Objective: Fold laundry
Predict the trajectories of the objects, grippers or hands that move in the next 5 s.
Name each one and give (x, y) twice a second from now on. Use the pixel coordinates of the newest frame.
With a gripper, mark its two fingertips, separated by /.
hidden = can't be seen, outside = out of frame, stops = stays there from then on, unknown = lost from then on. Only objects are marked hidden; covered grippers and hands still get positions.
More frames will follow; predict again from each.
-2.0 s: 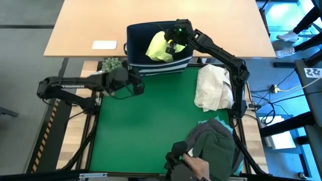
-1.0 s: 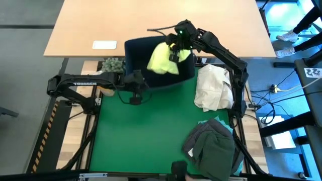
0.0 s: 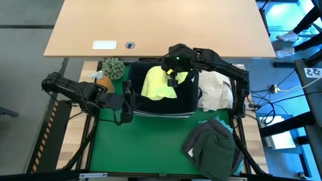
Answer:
yellow garment: (162, 83) (155, 73) (154, 71) (155, 72) (162, 74) (169, 77) (167, 81) (165, 81) (163, 88) (161, 99) (157, 102)
robot's left gripper: (143, 97)/(143, 104) (146, 75)/(150, 83) (147, 68)/(153, 75) (143, 70)/(149, 77) (147, 75)/(152, 82) (151, 77)/(151, 77) (144, 69)/(144, 70) (142, 66)/(142, 66) (140, 78)/(140, 78) (140, 86)/(140, 87) (140, 93)/(139, 95)
robot's right gripper: (161, 70)/(161, 69) (156, 59)/(156, 58) (152, 58)/(153, 57) (157, 65)/(158, 64) (159, 68)/(159, 66) (169, 71)/(168, 70) (173, 79)/(173, 78) (169, 77)/(169, 76) (168, 88)/(168, 87) (173, 97)/(171, 92) (173, 96)/(171, 90)

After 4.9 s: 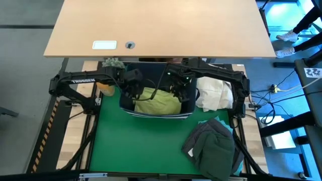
navy striped fabric bin: (158, 90) (158, 90) (158, 90) (158, 90) (158, 90) (158, 90) (158, 90) (158, 88) (159, 84) stops
yellow garment: (157, 102) (157, 102) (157, 102) (156, 102) (156, 102) (156, 102) (156, 102) (157, 99) (157, 95) stops
dark green garment: (215, 155) (215, 155) (215, 155) (215, 155) (215, 155) (215, 155) (215, 155) (215, 155) (214, 155) (211, 154) (196, 146)
dark gray garment: (213, 147) (213, 147) (213, 147) (213, 147) (213, 147) (213, 147) (213, 147) (213, 147) (213, 147) (210, 146) (196, 137)
turquoise drawstring shorts: (219, 145) (219, 145) (219, 145) (219, 145) (219, 145) (219, 145) (219, 145) (219, 145) (219, 145) (217, 145) (204, 137)
robot's left gripper: (140, 92)/(139, 94) (140, 90)/(139, 93) (140, 98)/(139, 101) (143, 112)/(142, 115) (145, 126)/(144, 129) (148, 127)/(147, 130) (150, 121)/(150, 124) (153, 111)/(153, 115) (154, 104)/(154, 107) (155, 106)/(155, 109) (155, 107)/(155, 110)
robot's right gripper: (174, 96)/(171, 89) (171, 90)/(169, 83) (171, 92)/(170, 84) (175, 105)/(174, 96) (179, 122)/(178, 114) (194, 135)/(193, 126) (204, 142)/(204, 135) (222, 148)/(222, 140) (229, 161)/(227, 153) (219, 156)/(218, 149) (199, 143)/(198, 136)

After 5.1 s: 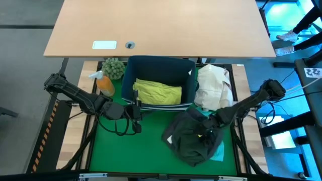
dark green garment: (193, 143) (193, 143) (193, 143) (193, 143) (192, 143) (190, 142) (186, 136) (181, 125) (176, 112) (166, 64) (159, 62)
robot's left gripper: (155, 107)/(155, 110) (154, 110)/(154, 113) (153, 111)/(153, 114) (153, 111)/(153, 114) (153, 111)/(153, 114) (152, 112)/(153, 115) (153, 114)/(153, 117) (153, 115)/(153, 118) (146, 112)/(146, 116) (143, 118)/(143, 122) (142, 118)/(142, 122)
robot's right gripper: (199, 141)/(198, 134) (205, 142)/(203, 134) (210, 159)/(206, 150) (207, 153)/(200, 142) (203, 150)/(197, 138) (195, 147)/(190, 135) (188, 139)/(187, 138) (184, 137)/(184, 136) (180, 111)/(180, 110) (173, 64)/(173, 62) (162, 61)/(162, 59)

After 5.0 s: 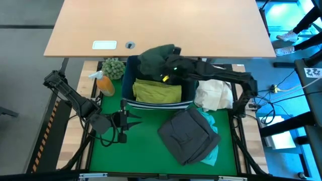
dark green garment: (159, 62) (159, 84) (160, 90) stops
robot's left gripper: (142, 118)/(142, 122) (141, 118)/(141, 121) (142, 113)/(142, 116) (143, 116)/(143, 120) (155, 134)/(154, 137) (161, 137)/(158, 141) (164, 133)/(158, 137) (167, 132)/(161, 135) (171, 131)/(166, 134) (170, 131)/(169, 132) (168, 131)/(168, 132)
robot's right gripper: (162, 61)/(162, 59) (160, 86)/(160, 83) (167, 91)/(165, 81) (185, 113)/(182, 101) (188, 138)/(185, 130) (189, 132)/(188, 125) (187, 130)/(186, 124) (183, 131)/(183, 124) (181, 132)/(180, 126) (183, 131)/(183, 124) (192, 135)/(191, 127)

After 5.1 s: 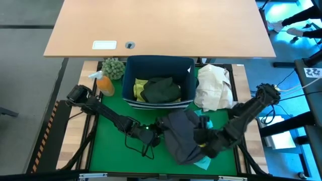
dark gray garment: (183, 136) (185, 139) (185, 139) (185, 137) (183, 140) (180, 139) (171, 111) (162, 83) (157, 70) (158, 78) (159, 84)
robot's left gripper: (168, 130)/(168, 130) (165, 133)/(165, 134) (166, 133)/(165, 134) (165, 134)/(165, 135) (164, 138)/(163, 139) (161, 137)/(161, 138) (153, 112)/(153, 113) (145, 75)/(145, 77) (141, 65)/(141, 66) (147, 72)/(147, 73) (148, 82)/(146, 86)
robot's right gripper: (193, 138)/(193, 130) (193, 161)/(191, 148) (192, 166)/(187, 151) (190, 153)/(188, 140) (189, 147)/(189, 146) (187, 138)/(187, 138) (179, 114)/(179, 114) (168, 76)/(168, 76) (164, 66)/(164, 66) (168, 68)/(168, 68) (176, 79)/(174, 74)

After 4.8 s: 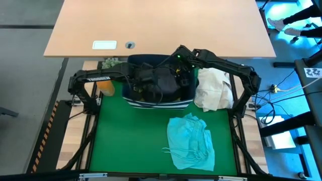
turquoise drawstring shorts: (191, 143) (191, 143) (191, 143) (191, 143) (191, 143) (191, 143) (179, 143) stops
robot's left gripper: (148, 82)/(147, 83) (147, 84)/(145, 90) (147, 86)/(144, 93) (152, 120)/(148, 127) (163, 140)/(160, 147) (160, 134)/(157, 141) (157, 133)/(153, 138) (154, 136)/(149, 138) (160, 135)/(156, 137) (160, 134)/(159, 135) (160, 135)/(160, 135)
robot's right gripper: (173, 75)/(173, 73) (179, 82)/(177, 73) (180, 83)/(178, 73) (191, 117)/(188, 107) (199, 142)/(196, 132) (205, 141)/(204, 132) (191, 139)/(190, 130) (186, 134)/(186, 126) (184, 136)/(184, 128) (185, 131)/(184, 122) (184, 152)/(181, 142)

